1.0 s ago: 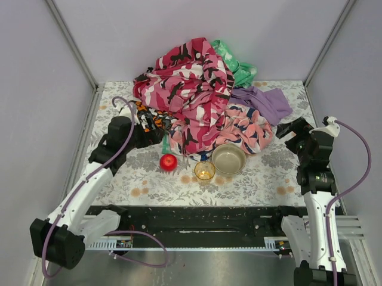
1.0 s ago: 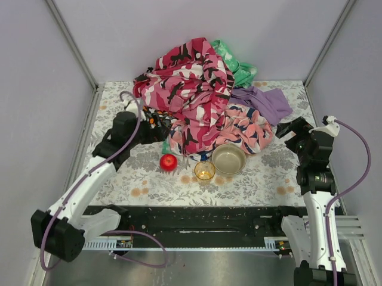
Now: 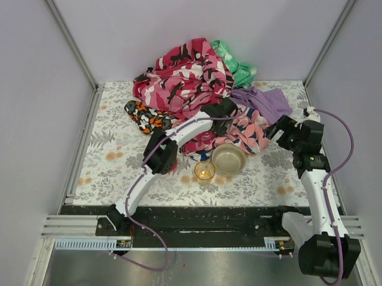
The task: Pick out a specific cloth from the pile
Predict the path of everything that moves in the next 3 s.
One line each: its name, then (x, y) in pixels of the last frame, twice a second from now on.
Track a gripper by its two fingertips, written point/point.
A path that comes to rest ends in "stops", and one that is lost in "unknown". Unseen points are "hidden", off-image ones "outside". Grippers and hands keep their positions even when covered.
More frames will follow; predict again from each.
purple cloth: (261, 104) (257, 103) (249, 106) (256, 98) (293, 85) (320, 105) (311, 142)
pink camouflage cloth: (187, 91) (184, 87) (174, 83) stops
peach and navy patterned cloth: (236, 130) (228, 125) (197, 116) stops
orange and black patterned cloth: (150, 117) (145, 114) (131, 105) (129, 106) (130, 108) hidden (129, 104)
green and white cloth: (234, 66) (234, 66) (230, 67) (230, 69) (231, 73) stops
left gripper: (229, 123)/(222, 133) (206, 108)/(200, 116) (174, 97)/(169, 103) (171, 88)/(168, 98) (168, 74)/(172, 95) (163, 90)/(170, 112) (155, 106)/(164, 127)
right gripper: (266, 135)/(278, 144) (268, 124)/(279, 132) (254, 102)/(256, 114) (265, 91)/(267, 96) (301, 67)/(304, 72) (321, 92)/(326, 97) (289, 114)/(300, 122)

